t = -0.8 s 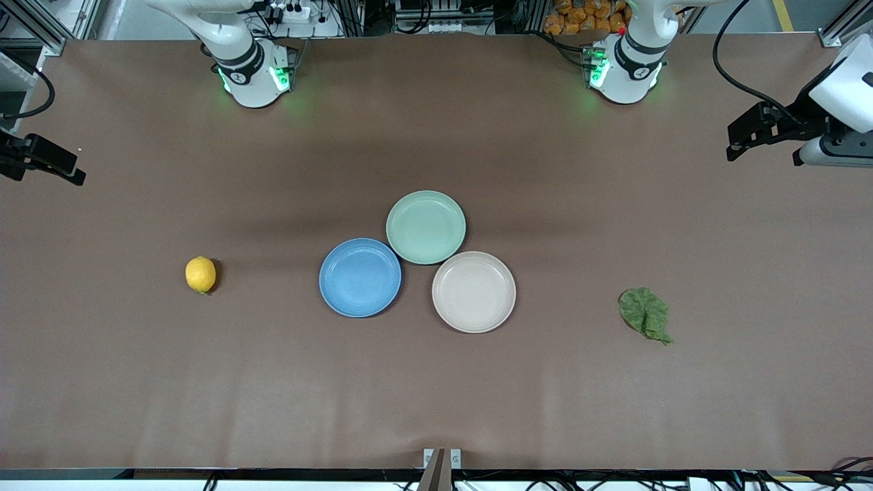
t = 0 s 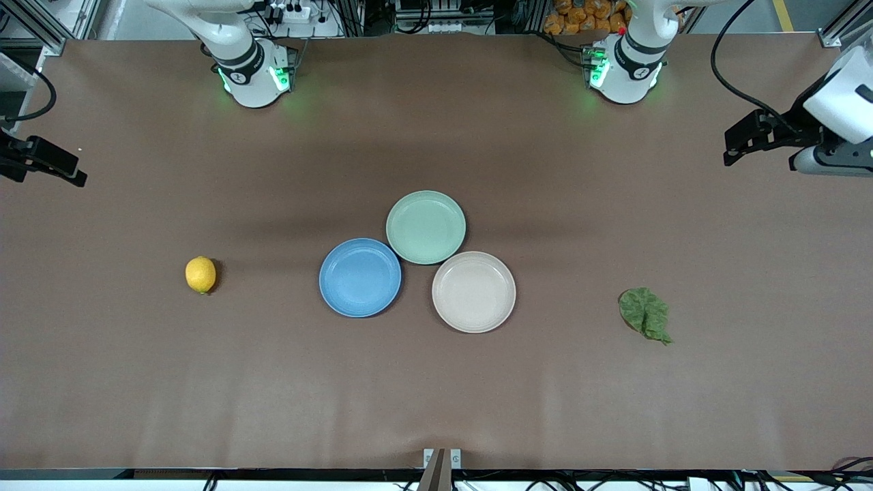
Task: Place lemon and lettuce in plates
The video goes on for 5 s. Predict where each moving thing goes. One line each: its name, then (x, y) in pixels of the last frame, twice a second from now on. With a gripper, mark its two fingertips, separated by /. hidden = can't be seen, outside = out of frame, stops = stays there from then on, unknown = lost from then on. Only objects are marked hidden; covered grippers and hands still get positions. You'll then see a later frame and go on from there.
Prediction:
yellow lemon: (201, 276) (201, 276) (201, 276) (201, 276) (201, 276) (200, 276) (197, 278) (214, 279) (264, 274) (318, 272) (347, 277)
green lettuce leaf: (645, 314) (645, 314) (645, 314) (645, 313) (644, 313) (644, 312) (643, 312) (643, 313) (645, 317) (639, 323) (610, 323)
robot's left gripper: (727, 162)/(786, 166) (714, 200)/(769, 203) (680, 266)/(727, 262) (649, 303)/(689, 295) (634, 316)/(671, 308) (625, 317)/(661, 310) (622, 317)/(657, 310) (629, 322)/(653, 317) (643, 323)/(644, 322) (642, 330)/(643, 329) (605, 327)/(607, 326)
robot's right gripper: (27, 178)/(83, 182) (78, 219)/(126, 222) (128, 244)/(170, 247) (159, 269)/(198, 271) (172, 276)/(208, 277) (181, 280)/(215, 280) (188, 283)/(211, 284) (189, 287)/(214, 287) (255, 280)/(277, 281) (312, 278)/(333, 278) (342, 282)/(363, 284)

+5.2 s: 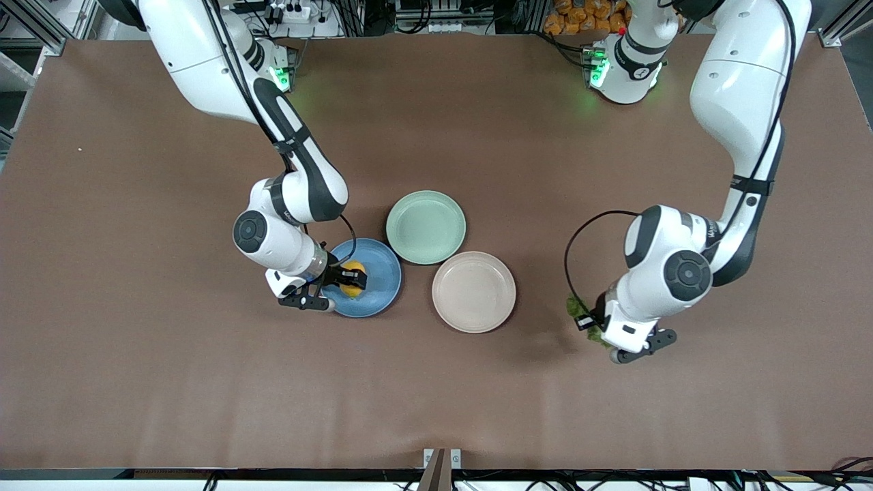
green lettuce leaf: (591, 321) (537, 312) (491, 295) stops
robot's left gripper: (585, 322)/(586, 322) (535, 316)/(537, 315) (488, 298)/(489, 297) (473, 297)/(494, 287) (525, 322)/(558, 302) (591, 328)/(627, 309) (611, 295)/(648, 277) (654, 264)/(696, 250) (688, 240)/(737, 231) (706, 190)/(763, 190) (721, 168)/(781, 172)
robot's right gripper: (343, 284)/(364, 285) (337, 285)/(368, 289) (286, 279)/(320, 283) (213, 281)/(249, 281) (143, 254)/(184, 254) (97, 232)/(145, 231) (46, 188)/(100, 188) (28, 158)/(84, 160) (27, 147)/(84, 151) (21, 158)/(79, 162) (23, 159)/(81, 162)

